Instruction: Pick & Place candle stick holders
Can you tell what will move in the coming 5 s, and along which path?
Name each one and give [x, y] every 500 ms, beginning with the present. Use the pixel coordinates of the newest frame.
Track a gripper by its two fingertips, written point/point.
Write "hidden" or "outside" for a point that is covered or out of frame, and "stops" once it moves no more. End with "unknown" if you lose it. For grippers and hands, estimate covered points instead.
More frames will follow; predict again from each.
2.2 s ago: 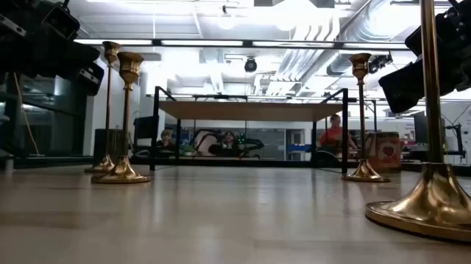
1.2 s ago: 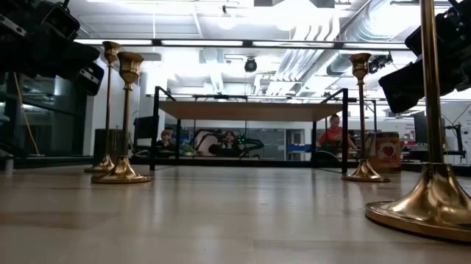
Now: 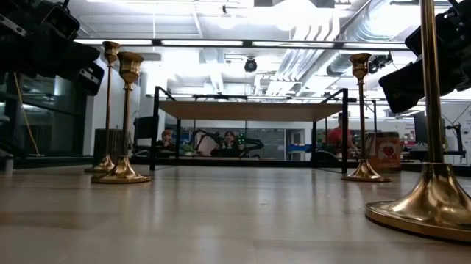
brass candlestick holder: [364, 118] [364, 118] [364, 118] [364, 118] [364, 118] [364, 118] [364, 118] [364, 118] [363, 118] [361, 115] [350, 95]
robot's right gripper: [381, 84]/[381, 84] [381, 84]/[381, 84] [381, 84]/[381, 84] [381, 84]/[381, 84] [379, 86]/[379, 86] [374, 104]/[367, 110] [370, 102]/[360, 111] [361, 100]/[352, 109] [354, 101]/[350, 106] [351, 99]/[350, 100] [338, 77]/[338, 78]

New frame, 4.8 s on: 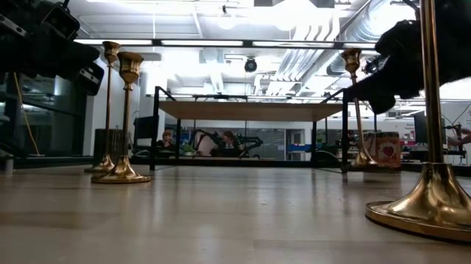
brass candlestick holder: [358, 110] [337, 73] [308, 45] [301, 51] [300, 69] [300, 78] [302, 80] stops
robot's right gripper: [345, 91]/[345, 92] [324, 55]/[323, 56] [298, 33]/[298, 33] [296, 45]/[297, 45] [295, 64]/[296, 64] [297, 72]/[297, 72] [299, 75]/[300, 75] [297, 77]/[298, 77] [296, 78]/[298, 78] [296, 82]/[301, 83] [295, 73]/[308, 78]

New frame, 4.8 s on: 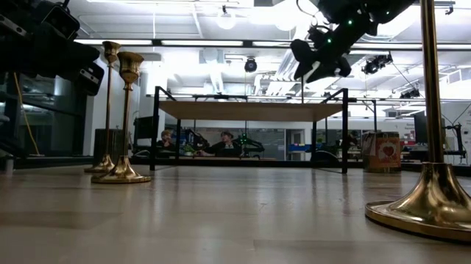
brass candlestick holder: [433, 103] [433, 103] [433, 103] [433, 103] [433, 103] [433, 103] [433, 103] [434, 103] [439, 100] [424, 83] [325, 33]
robot's right gripper: [295, 78]/[306, 82] [298, 64]/[310, 70] [317, 49]/[320, 61] [368, 35]/[348, 58] [431, 49]/[378, 75] outside/[383, 72] outside/[367, 40] outside outside/[397, 1] outside outside

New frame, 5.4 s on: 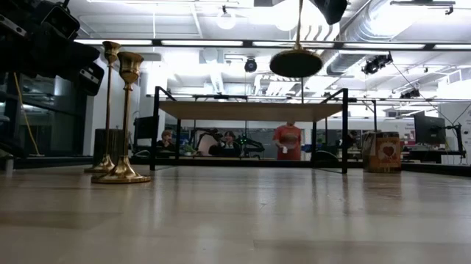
brass candlestick holder: [298, 23] [302, 32] [311, 43] [311, 65] [312, 70] stops
robot's right gripper: outside [298, 15]/[298, 16] [303, 36]/[304, 36] [303, 58]/[303, 58] [304, 65]/[305, 65] [306, 66]/[307, 67] [306, 67]/[307, 67] [306, 66]/[307, 67] [301, 62]/[311, 67] [306, 55]/[318, 63] [320, 51]/[331, 61]

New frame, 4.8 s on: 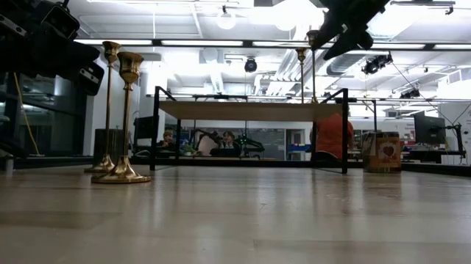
robot's left gripper: [94, 52]/[94, 52] [94, 52]/[94, 52] [94, 52]/[94, 52] [94, 52]/[94, 52] [94, 52]/[94, 52] [94, 52]/[94, 52] [95, 51]/[95, 51] [95, 50]/[95, 50] [99, 52]/[99, 52] [99, 44]/[99, 44] [86, 52]/[86, 52]
robot's right gripper: [313, 51]/[324, 60] [328, 49]/[337, 61] [334, 55]/[336, 69] [341, 51]/[339, 67] [364, 66]/[354, 84] [372, 54]/[359, 76] [376, 50]/[365, 75] [379, 36]/[366, 65] [376, 39]/[364, 67] stops

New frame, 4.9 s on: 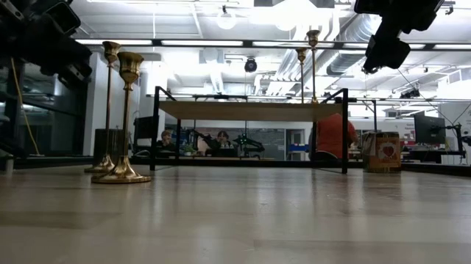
brass candlestick holder: [108, 107] [108, 107] [108, 107] [108, 107] [108, 107] [108, 107] [108, 107] [111, 102] [123, 75] [142, 49] [183, 27]
robot's left gripper: [87, 52]/[87, 52] [86, 53]/[86, 53] [94, 69]/[90, 62] [97, 86]/[93, 72] [101, 98]/[100, 87] [108, 112]/[110, 107] [118, 101]/[119, 96] [118, 99]/[118, 98] [125, 78]/[125, 78] [152, 43]/[152, 42] [192, 6]/[192, 6]
robot's right gripper: [375, 39]/[365, 67] [370, 43]/[361, 69] [370, 43]/[361, 69] [370, 43]/[361, 69] [370, 43]/[361, 69] [367, 45]/[359, 69] [367, 45]/[359, 69] [365, 46]/[358, 70] [363, 48]/[356, 71] [335, 39]/[333, 57] [326, 40]/[324, 60]

